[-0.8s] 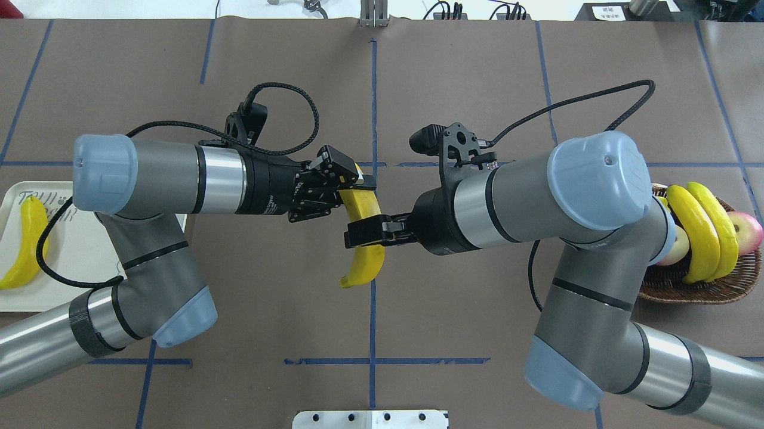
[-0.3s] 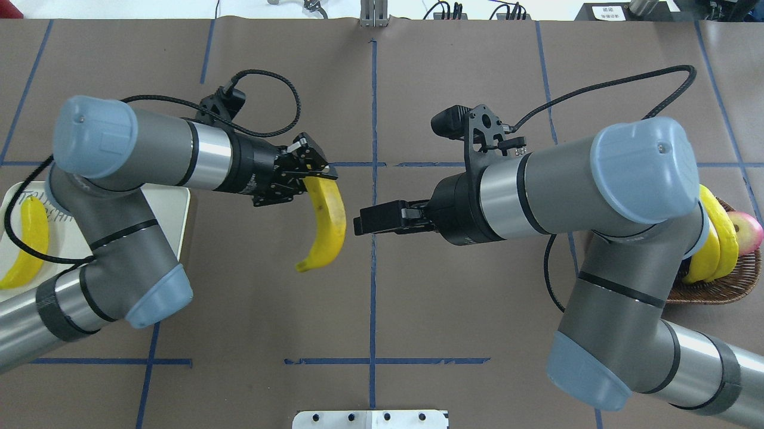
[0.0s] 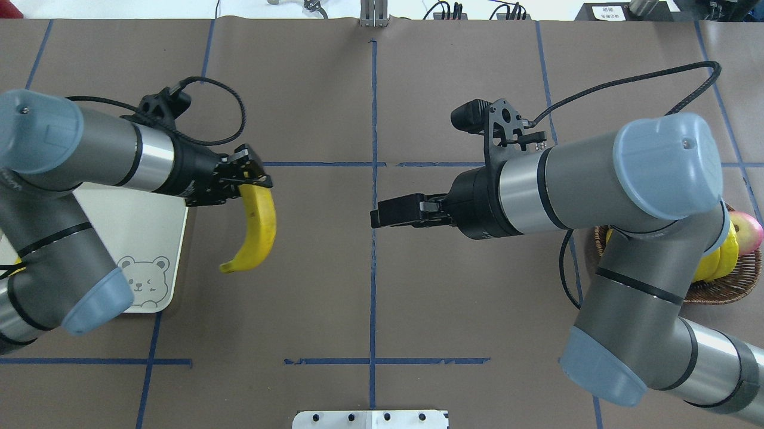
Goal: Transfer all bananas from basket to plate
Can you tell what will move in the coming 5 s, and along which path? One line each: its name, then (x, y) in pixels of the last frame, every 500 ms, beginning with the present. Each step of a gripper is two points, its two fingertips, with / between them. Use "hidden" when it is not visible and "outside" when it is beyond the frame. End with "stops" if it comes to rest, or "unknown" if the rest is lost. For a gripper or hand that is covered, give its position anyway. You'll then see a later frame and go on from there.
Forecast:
yellow banana: (258, 226) (140, 251) (88, 247) (77, 246) stops
robot's left gripper: (261, 191)/(274, 182) (138, 222)/(153, 215) (80, 221)/(96, 215) (60, 223)/(83, 215) (41, 213)/(87, 198) (60, 193)/(104, 178) (71, 187)/(112, 170) (77, 187)/(117, 168) (84, 187)/(123, 167) stops
robot's right gripper: (373, 220)/(422, 220) (389, 210)/(437, 211) (394, 207)/(441, 210) (395, 205)/(442, 209) (412, 197)/(458, 202) (518, 177)/(561, 185) (633, 196)/(678, 198) (689, 212)/(738, 212) (694, 223)/(739, 224) (687, 238)/(727, 237) (689, 241)/(717, 241)

